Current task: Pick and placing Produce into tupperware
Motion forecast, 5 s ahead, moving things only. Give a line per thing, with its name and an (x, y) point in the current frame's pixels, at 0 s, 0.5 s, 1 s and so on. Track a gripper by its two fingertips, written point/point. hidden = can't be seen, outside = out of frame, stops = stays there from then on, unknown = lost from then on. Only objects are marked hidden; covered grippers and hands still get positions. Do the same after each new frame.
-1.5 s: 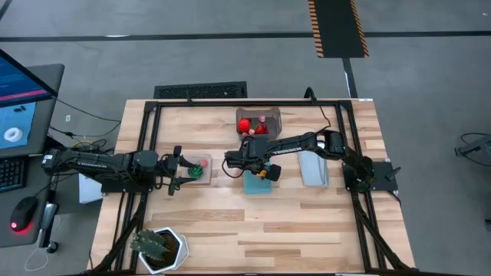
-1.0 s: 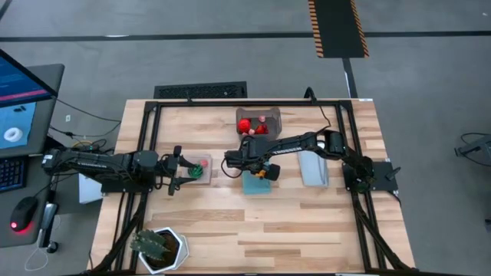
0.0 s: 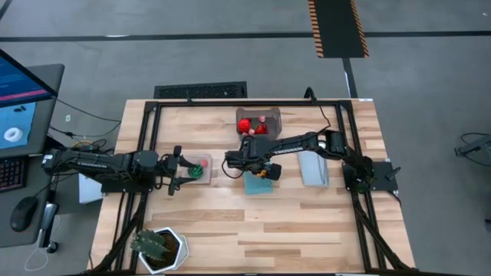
robot's right gripper: (249, 169)/(265, 174) (250, 168)/(268, 173) (249, 169)/(266, 173) (250, 169)/(262, 172) (251, 170)/(265, 174) (251, 164)/(269, 169) (250, 159)/(267, 163) (252, 160)/(265, 164) (253, 162)/(264, 165) (255, 165)/(262, 167) (252, 165)/(266, 168)

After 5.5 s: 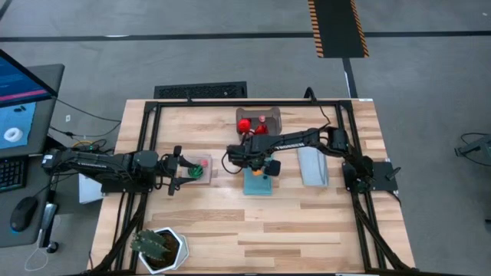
orange toy produce: (257, 170) (256, 170) (255, 170) (254, 170) (253, 171) (253, 172) (253, 172) (253, 172) (254, 167) (255, 161) (256, 155)
robot's right gripper: (247, 167)/(264, 171) (248, 167)/(263, 171) (249, 167)/(261, 170) (251, 167)/(259, 169) (249, 169)/(256, 170) (245, 164)/(262, 168) (246, 163)/(261, 166) (247, 164)/(259, 166) (248, 164)/(258, 166) (249, 161)/(259, 163) (251, 147)/(261, 148)

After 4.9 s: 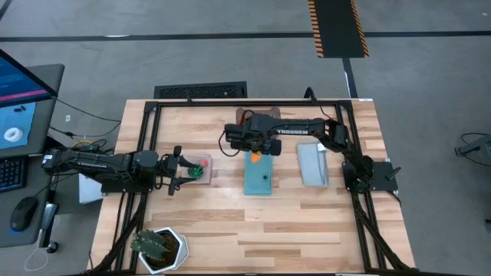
orange toy produce: (255, 156) (258, 147) (261, 137) (264, 128) hidden (264, 129) stops
robot's right gripper: (251, 150)/(261, 152) (252, 126)/(262, 128) (254, 113)/(266, 115) (253, 117)/(269, 119) (252, 145)/(270, 145) (249, 170)/(266, 172) (250, 176)/(265, 180) (252, 176)/(265, 182) (254, 172)/(267, 179) (257, 173)/(268, 181) (259, 172)/(268, 178)

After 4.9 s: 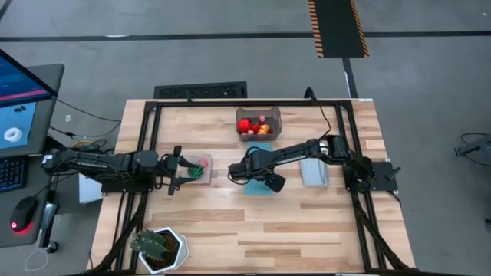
robot's right gripper: (258, 172)/(268, 179) (262, 175)/(264, 177) (259, 173)/(262, 175) (257, 159)/(259, 160) (258, 132)/(260, 133) (262, 123)/(266, 124) (248, 119)/(256, 115) (221, 138)/(226, 130) (221, 145)/(224, 140) (255, 150)/(255, 149) (284, 148)/(284, 147)

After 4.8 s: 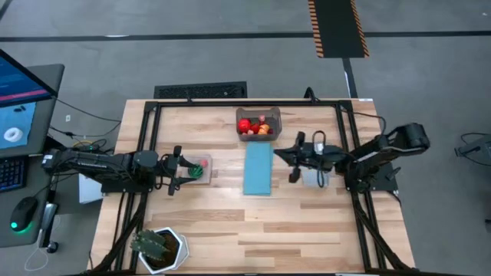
robot's left gripper: (198, 168)/(197, 179) (198, 168)/(197, 179) (198, 168)/(197, 179) (198, 168)/(197, 179) (198, 168)/(197, 179) (198, 168)/(197, 179) (198, 168)/(197, 179) (198, 152)/(198, 162) (201, 139)/(207, 150) (216, 148)/(225, 156) (205, 165)/(215, 171)
robot's right gripper: (273, 151)/(273, 150) (292, 149)/(292, 148) (307, 154)/(307, 154) stops

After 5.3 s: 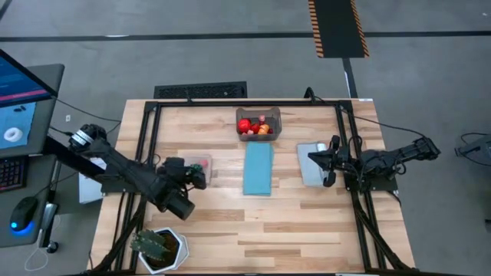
robot's left gripper: (192, 165)/(202, 168) (188, 175)/(198, 175) (192, 174)/(201, 172) (190, 173)/(202, 171) (184, 173)/(201, 168) (183, 174)/(202, 169) (184, 173)/(203, 168) (186, 173)/(205, 168) stops

